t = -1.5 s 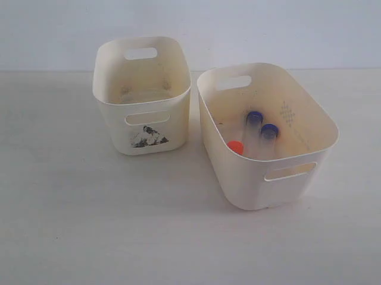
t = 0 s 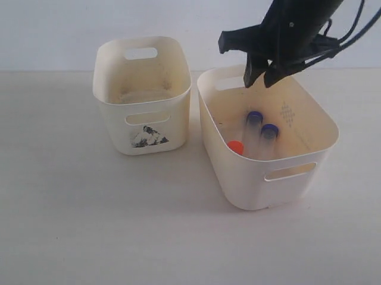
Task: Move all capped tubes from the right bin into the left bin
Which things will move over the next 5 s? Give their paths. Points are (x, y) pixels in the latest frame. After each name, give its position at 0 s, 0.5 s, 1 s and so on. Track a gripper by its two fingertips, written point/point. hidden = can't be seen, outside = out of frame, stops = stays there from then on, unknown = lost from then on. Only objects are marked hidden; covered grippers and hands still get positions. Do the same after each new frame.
orange-capped clear tube: (233, 138) (233, 138) (233, 138) (236, 140) (237, 137) (240, 126) (240, 129) (238, 136) (236, 143) (210, 121) (178, 91)
blue-capped clear tube: (267, 144) (267, 144) (267, 144) (267, 144) (268, 146) (270, 147) (271, 148) (272, 149) (273, 149) stops
plain cream plastic bin: (267, 135) (267, 135) (267, 135) (267, 135) (267, 135) (267, 135) (264, 136) (261, 137) stops
cream bin with torn sticker: (143, 96) (143, 96) (143, 96) (143, 96) (143, 96) (143, 96) (140, 96) (137, 97) (134, 97) stops
robot's right gripper: (243, 82)/(263, 83) (245, 118)/(264, 120) (230, 129)/(261, 134) (231, 143)/(261, 149) (231, 145)/(261, 151) (228, 125)/(259, 130) (231, 128)/(259, 129) (218, 134)/(243, 137) (224, 149)/(240, 150) (225, 99)/(243, 101) (162, 23)/(181, 29)

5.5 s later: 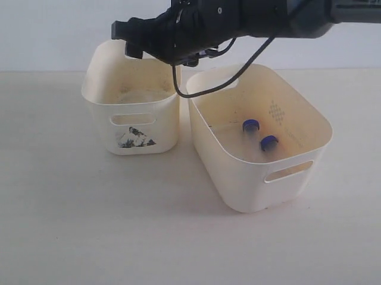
blue-capped clear tube: (251, 139) (251, 139) (251, 139) (250, 140) (249, 141) (247, 126) (185, 39) (154, 87) (156, 104) (163, 103) (163, 103)
robot's right gripper: (126, 49)/(166, 56) (238, 84)/(245, 83) (243, 130)/(264, 129) (244, 148)/(264, 148) (236, 149)/(259, 149) (238, 148)/(254, 148) (179, 25)/(198, 31) (134, 55)/(167, 61) (202, 75)/(207, 75) (256, 131)/(272, 130) (243, 147)/(280, 146)

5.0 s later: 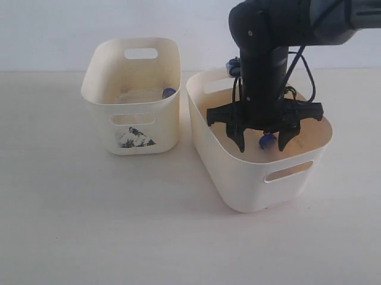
blue-capped clear tube: (273, 151) (273, 151) (273, 151) (273, 151) hidden hidden hidden (244, 106) (139, 25) (132, 39) (149, 108)
plain cream plastic bin: (259, 138) (259, 138) (259, 138) (260, 137) (264, 135) (268, 133) (267, 131) (261, 131) stops
robot's right gripper: (243, 147)/(280, 146) (249, 157)/(284, 154) (253, 148)/(287, 143) (254, 158)/(286, 150) (257, 165)/(289, 156) (274, 165)/(290, 158) (272, 163)/(288, 156) (248, 100)/(266, 97) (130, 11)/(150, 17) (118, 32)/(143, 38) (130, 35)/(149, 38)

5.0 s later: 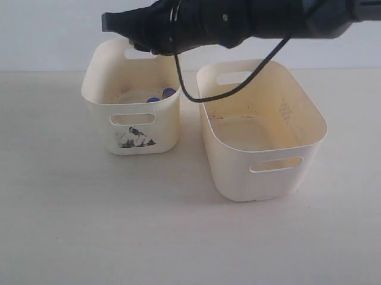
orange-capped clear tube: hidden hidden hidden hidden hidden hidden hidden (232, 138) (242, 121) (238, 65) (189, 36)
plain cream plastic bin: (261, 131) (261, 131) (261, 131) (261, 131) (261, 131) (261, 131) (261, 131) (261, 131) (265, 130) (270, 129) (270, 129)
robot's right gripper: (130, 35)/(149, 38) (237, 57)/(237, 57) (243, 77)/(249, 76) (210, 117)/(227, 117) (211, 111)/(228, 114) (208, 119)/(233, 126) (210, 131)/(235, 137) (216, 135)/(241, 138) (231, 135)/(246, 135) (239, 39)/(257, 41) (149, 21)/(168, 25)

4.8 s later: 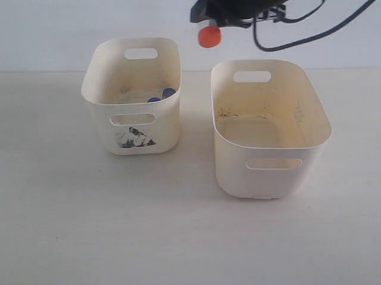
orange-capped clear tube: (209, 27) (159, 50) (136, 86) (137, 105) (134, 107) (124, 107) stops
robot's right gripper: (185, 15)/(203, 20) (126, 42)/(146, 45) (96, 54)/(138, 59) (103, 66)/(107, 66) (161, 100)/(162, 100) (236, 167)/(237, 167) (242, 162)/(242, 162) (348, 133)/(348, 133) outside outside outside

